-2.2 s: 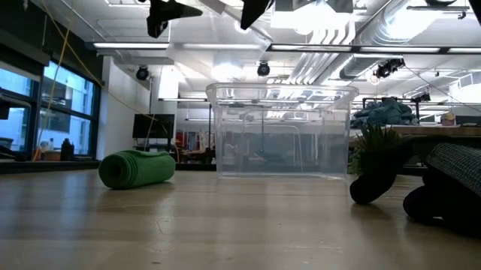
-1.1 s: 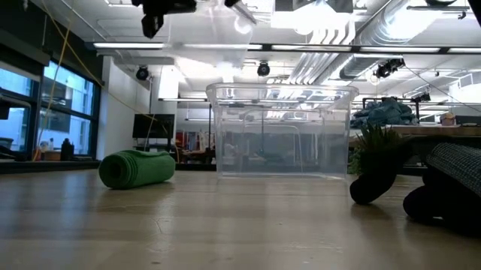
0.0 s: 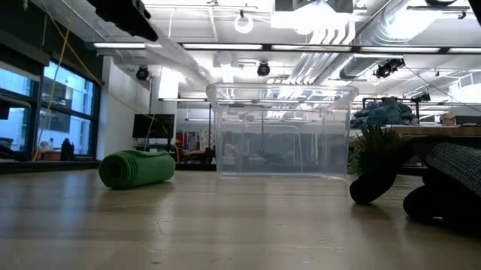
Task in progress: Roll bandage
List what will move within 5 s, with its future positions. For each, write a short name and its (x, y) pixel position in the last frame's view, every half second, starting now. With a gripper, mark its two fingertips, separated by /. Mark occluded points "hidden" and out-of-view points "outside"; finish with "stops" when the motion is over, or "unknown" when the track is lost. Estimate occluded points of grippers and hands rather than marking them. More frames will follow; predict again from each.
clear plastic bag: (177, 60) (176, 46) (141, 64) (167, 32) (178, 34) (187, 35) (190, 34) (191, 37) (185, 46) (172, 54) (160, 63)
robot's left gripper: (155, 30)/(155, 30) (137, 22)/(137, 22) (147, 18)/(147, 18) outside outside (170, 5)/(170, 5) outside outside (144, 17)/(143, 11) outside (161, 12)/outside
robot's right gripper: outside outside outside outside outside outside outside outside outside (190, 11)/(190, 11) (183, 27)/(183, 27)

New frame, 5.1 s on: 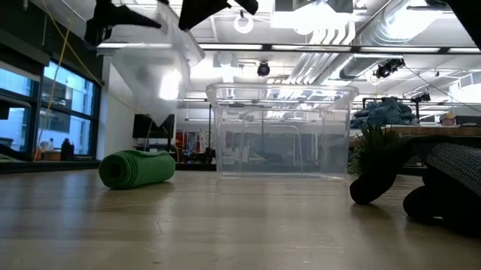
clear plastic bag: (157, 65) (159, 66) (160, 64) (177, 76) (174, 83) (165, 112) (174, 149) (176, 149) (175, 152) (145, 153) (125, 138)
clear plastic bin: (282, 130) (282, 130) (282, 130) (282, 130) (282, 130) (282, 130) (282, 130) (283, 131) (292, 133) (306, 125) (343, 127)
robot's left gripper: (161, 17)/outside (166, 24)/(175, 4) (169, 20)/outside (168, 29)/(175, 17) (171, 22)/(171, 22) (162, 33)/(162, 33) (134, 71)/(134, 71) (128, 100)/(128, 100) (134, 97)/(134, 97) (133, 95)/(133, 95) (135, 83)/(135, 83)
robot's right gripper: (184, 28)/(184, 28) (183, 27)/(183, 27) (182, 26)/(182, 26) (183, 26)/(183, 26) (175, 22)/(175, 22) (167, 11)/(184, 23) (196, 40)/(228, 56) (179, 121)/(206, 134) (183, 142)/(186, 144) (171, 155)/(171, 155) (156, 67)/(156, 67)

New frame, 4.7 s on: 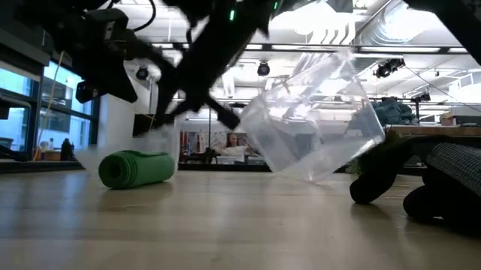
clear plastic bag: (134, 154) (123, 147) (120, 161) (121, 161) (122, 161) (125, 163) (136, 131) (151, 75) (167, 19) (172, 18) (165, 14)
clear plastic bin: (312, 121) (349, 128) (358, 130) stops
robot's left gripper: (133, 92)/(133, 92) (131, 72)/(131, 72) (143, 88)/(145, 74) (176, 144)/(185, 126) (175, 169)/(186, 153) (163, 163)/(170, 150) (185, 78)/(185, 78) outside outside outside outside
robot's right gripper: (156, 125)/(156, 125) (150, 16)/(150, 16) (203, 27)/(203, 27) outside outside outside (205, 7)/(205, 7) outside outside outside outside

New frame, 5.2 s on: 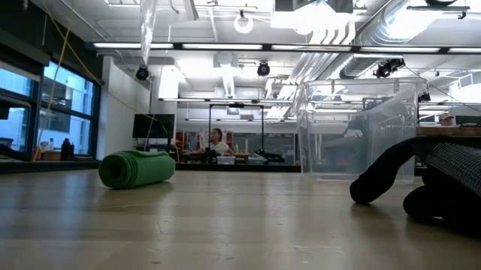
clear plastic bag: (164, 13) (166, 13) (168, 13) (168, 13) (168, 13) (160, 13) (152, 12) (155, 10) (164, 10) (164, 7) (161, 9)

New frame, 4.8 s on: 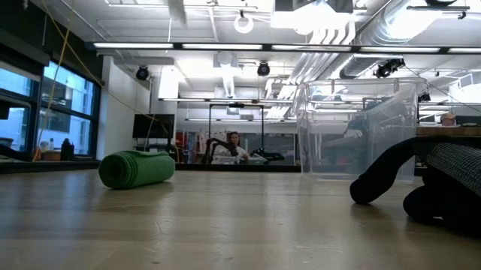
clear plastic bag: (164, 5) (156, 15) (173, 13) (176, 13) (158, 22) hidden hidden hidden hidden hidden (81, 7)

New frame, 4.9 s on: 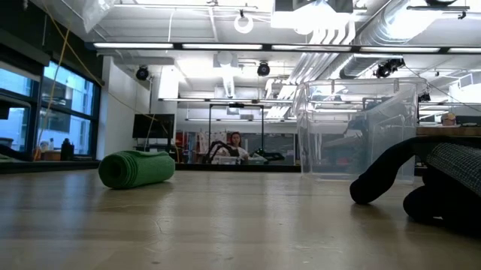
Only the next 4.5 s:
clear plastic bag: (80, 8) (88, 5) (101, 6) (97, 11) (90, 43) (54, 127) (48, 135) (51, 120) (49, 121) (31, 163)
robot's left gripper: outside outside outside outside outside (58, 83)/(58, 83) (16, 113)/(16, 113) (86, 4)/(86, 4) outside outside
robot's right gripper: outside outside outside outside outside outside (107, 61)/(124, 81) (192, 32)/(202, 43) (168, 5)/(181, 27) (75, 31)/(97, 61)

